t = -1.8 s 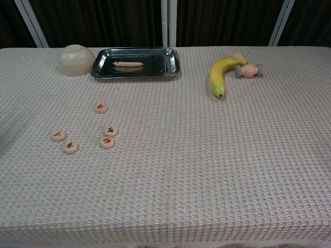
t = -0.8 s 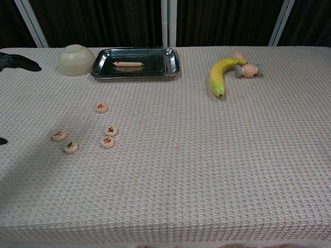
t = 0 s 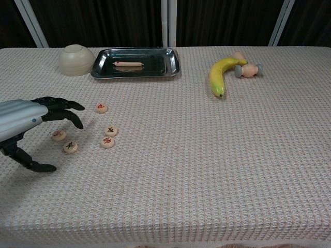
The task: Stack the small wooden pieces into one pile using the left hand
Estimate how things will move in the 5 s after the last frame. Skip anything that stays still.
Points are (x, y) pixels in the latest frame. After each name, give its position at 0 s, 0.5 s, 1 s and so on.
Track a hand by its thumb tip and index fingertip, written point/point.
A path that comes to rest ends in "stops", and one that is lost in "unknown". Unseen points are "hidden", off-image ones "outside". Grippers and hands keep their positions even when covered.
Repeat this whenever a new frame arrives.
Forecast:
round wooden piece with black character: (71, 148) (71, 148) (70, 147) (65, 141) (59, 132) (58, 133) (58, 132) (58, 133) (58, 133) (58, 133) hidden
grey and black robot hand: (56, 168)/(82, 128) (61, 159)/(77, 137) (64, 155)/(74, 139) (62, 147)/(68, 134) (55, 138)/(61, 126) (54, 139)/(59, 127) (53, 139)/(59, 126) (54, 138)/(64, 124) (68, 134)/(81, 117) (101, 139)/(113, 121) (101, 152)/(113, 135)

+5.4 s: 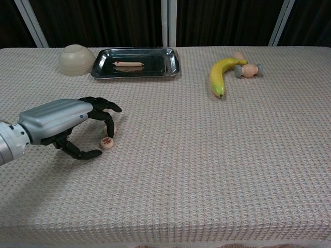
round wooden piece with red character: (107, 143) (104, 145) (65, 129) (55, 129) (57, 131) stops
round wooden piece with black character: (110, 130) (110, 130) (110, 130) (110, 130) (110, 130) (110, 130) (110, 130) (110, 130) (109, 130) (82, 122) (56, 121)
grey and black robot hand: (101, 152)/(111, 137) (100, 151)/(107, 139) (62, 136)/(68, 122) (52, 136)/(58, 123) (52, 137)/(60, 123) (72, 134)/(81, 119) (97, 131)/(106, 115) (106, 135)/(114, 121) (108, 137)/(113, 124) (82, 129)/(87, 116) (56, 128)/(61, 115)

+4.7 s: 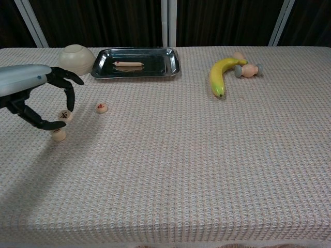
round wooden piece with black character: (65, 117) (49, 124) (49, 125) (52, 127) stops
grey and black robot hand: (65, 123)/(70, 111) (49, 131)/(54, 118) (49, 132)/(53, 119) (52, 134)/(56, 122) (53, 134)/(59, 122) (52, 133)/(62, 118) (59, 139)/(73, 102) (65, 141)/(79, 92) (64, 140)/(77, 93) (61, 140)/(74, 93) (59, 138)/(72, 93)

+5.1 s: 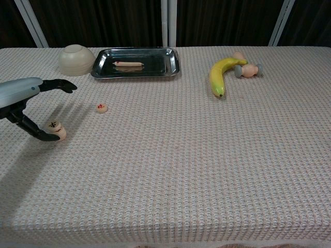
grey and black robot hand: (59, 138)/(71, 92) (59, 138)/(71, 94) (41, 147)/(55, 113) (25, 156)/(39, 125) (30, 156)/(44, 124) (33, 158)/(47, 126) (37, 153)/(51, 120) (51, 123)/(66, 87) (78, 100)/(92, 69) (96, 103)/(107, 78) (99, 114)/(108, 95)

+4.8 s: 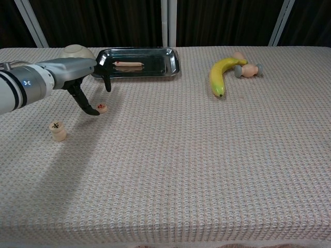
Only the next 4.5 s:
round wooden piece with red character: (101, 109) (101, 109) (101, 107) (98, 102) (59, 92) (57, 111) (55, 120) (52, 122) stops
grey and black robot hand: (99, 114)/(109, 91) (100, 116)/(107, 100) (100, 113)/(104, 103) (97, 107)/(101, 97) (59, 99)/(63, 87) (57, 118)/(61, 106) (54, 127)/(59, 115) (51, 129)/(56, 117) stops

